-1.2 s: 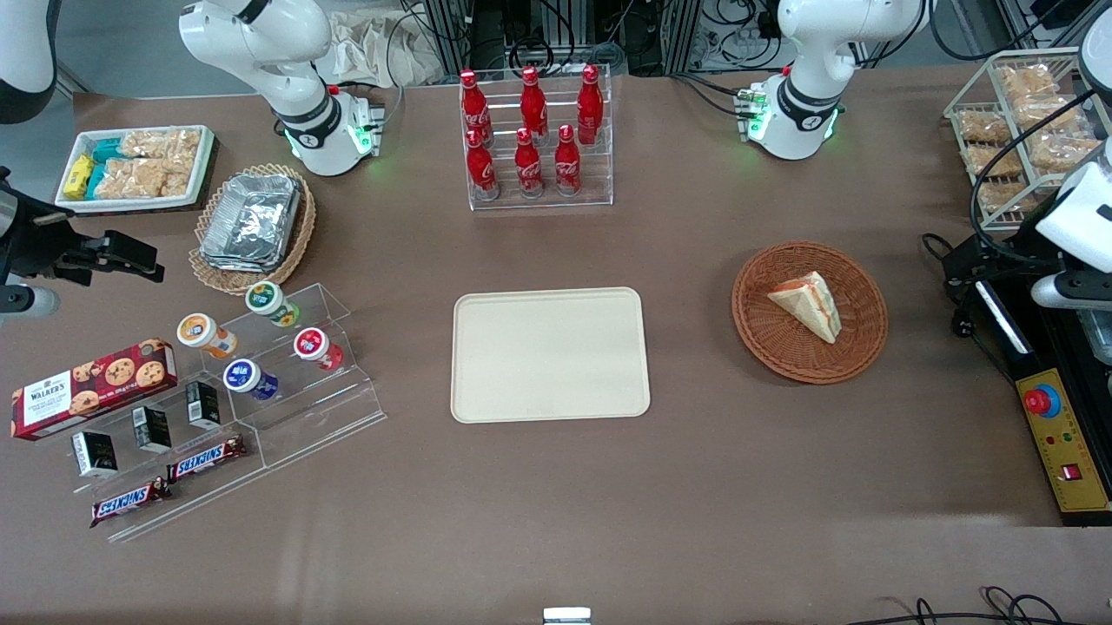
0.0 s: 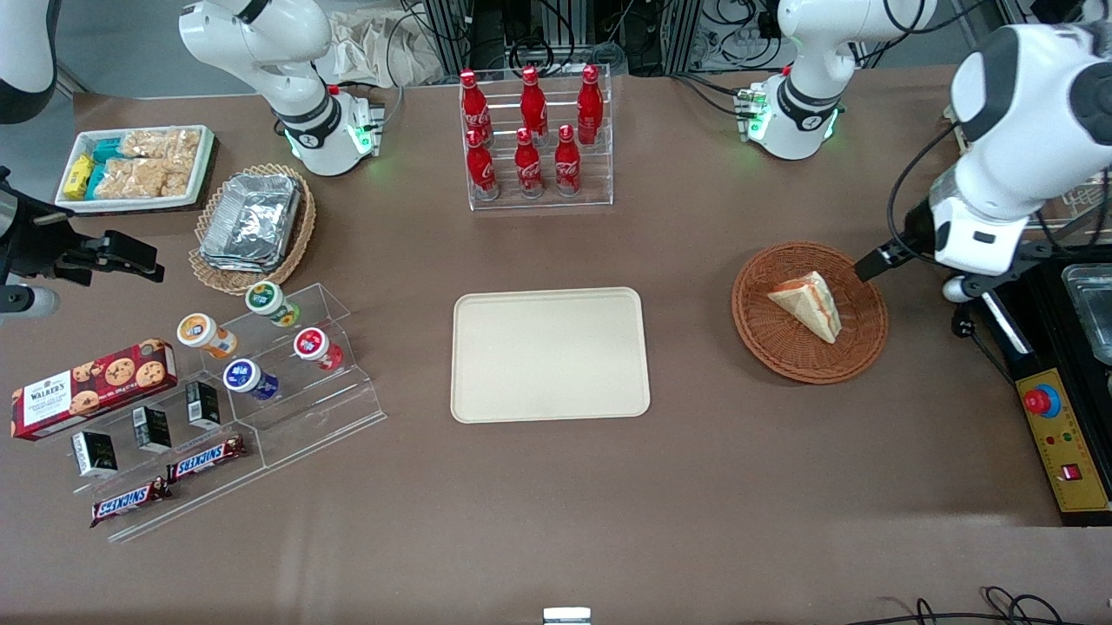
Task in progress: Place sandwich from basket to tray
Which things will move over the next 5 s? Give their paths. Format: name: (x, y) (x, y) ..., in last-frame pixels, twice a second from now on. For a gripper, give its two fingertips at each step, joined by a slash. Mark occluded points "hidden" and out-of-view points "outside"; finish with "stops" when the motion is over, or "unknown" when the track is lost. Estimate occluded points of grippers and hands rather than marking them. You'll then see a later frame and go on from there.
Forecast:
triangular wrapped sandwich: (806, 304) (806, 304) (806, 304) (806, 304) (806, 306) (803, 296) (800, 285) (779, 287) (712, 322) (646, 357) (621, 371)
right gripper: (857, 267)/(864, 278) (823, 285)/(832, 294) (804, 297)/(814, 304) (789, 307)/(801, 316) (792, 302)/(807, 309) (786, 279)/(810, 289) (781, 256)/(814, 269) (759, 253)/(798, 267) (695, 303)/(730, 311) (631, 353)/(662, 355) (607, 374)/(638, 373)

